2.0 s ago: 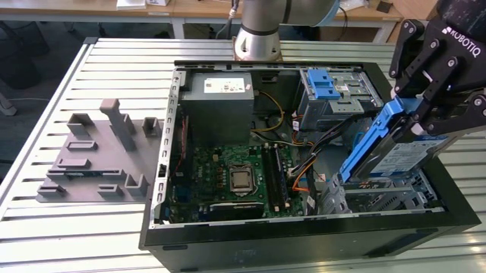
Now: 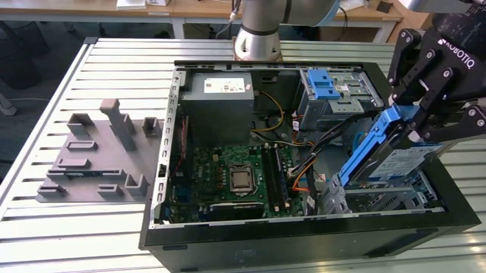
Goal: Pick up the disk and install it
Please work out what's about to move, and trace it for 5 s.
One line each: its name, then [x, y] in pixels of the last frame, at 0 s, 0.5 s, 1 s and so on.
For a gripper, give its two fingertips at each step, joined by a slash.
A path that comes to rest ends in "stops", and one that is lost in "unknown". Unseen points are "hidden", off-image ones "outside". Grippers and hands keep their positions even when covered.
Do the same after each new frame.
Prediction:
hard disk in blue caddy: [396, 150] [396, 151] [395, 152] [394, 153] [394, 154] [392, 156] [391, 157] [391, 158] [389, 159] stops
gripper: [389, 126]/[399, 144] [389, 127]/[399, 145] [388, 129]/[399, 147] [388, 130]/[398, 148] [387, 132]/[397, 150] [387, 133]/[397, 151] [386, 134]/[396, 153] [385, 136]/[395, 154] [384, 138]/[393, 156] stops

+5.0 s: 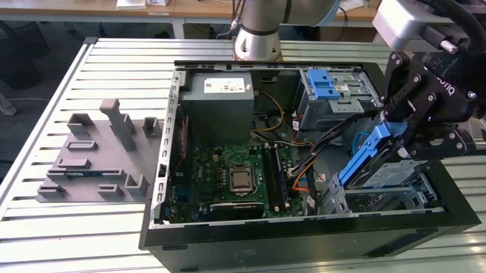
hard disk in blue caddy: [387, 162] [386, 163] [385, 163] [384, 165] [383, 166] [382, 167] [381, 169] [380, 170] [379, 171] [377, 173] [371, 180]
gripper: [382, 140]/[391, 158] [381, 142]/[390, 159] [380, 143]/[389, 161] [379, 144]/[388, 162] [378, 146]/[386, 163] [377, 147]/[385, 165] [376, 148]/[384, 166] [375, 150]/[383, 167] [374, 151]/[382, 168] [372, 153]/[381, 170] [371, 154]/[379, 171]

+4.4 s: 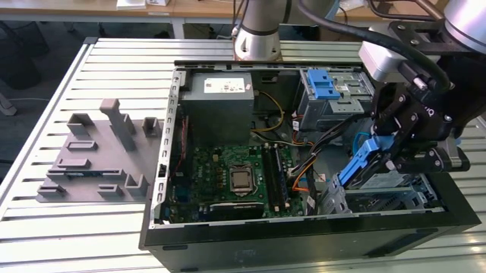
hard disk in blue caddy: [378, 171] [372, 179] [366, 187] [360, 194] stops
gripper: [373, 152]/[381, 170] [371, 154]/[379, 171] [370, 155]/[378, 173] [368, 154]/[378, 176] [368, 155]/[378, 177] [369, 160]/[375, 173] [371, 166]/[372, 168] [371, 168]/[371, 168] stops

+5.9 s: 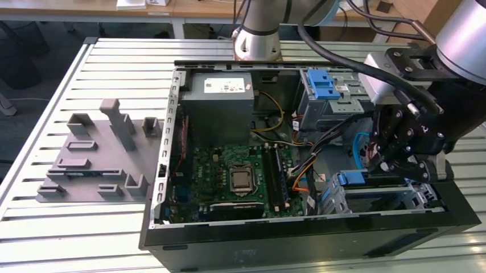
gripper: [375, 170]/[375, 170] [382, 169]/[382, 170] [388, 169]/[389, 169] [393, 169]/[393, 169] [396, 168]/[396, 168] [395, 166]/[396, 166] [395, 163]/[395, 164] [396, 163]/[396, 163] [396, 161]/[396, 162] [396, 160]/[396, 160] [395, 157]/[395, 157]

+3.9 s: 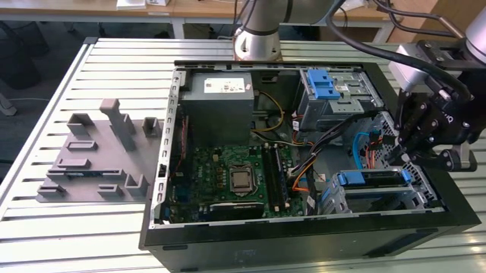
gripper: [396, 162]/[396, 162] [396, 160]/[396, 160] [395, 157]/[396, 158] [395, 155]/[395, 155] [395, 152]/[395, 153] [394, 150]/[394, 151] [393, 147]/[393, 148] [393, 145]/[393, 145] [393, 143]/[393, 143] [391, 138]/[392, 142] [389, 135]/[391, 139]

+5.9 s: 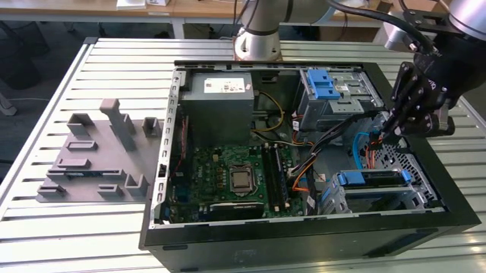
gripper: [389, 132]/[391, 140] [390, 131]/[392, 139] [391, 133]/[393, 140] [389, 131]/[391, 139] [388, 132]/[390, 139] [389, 134]/[391, 141] [391, 136]/[392, 143] [391, 137]/[392, 141] [391, 138]/[392, 141] [391, 139]/[392, 142] [391, 142]/[393, 145]

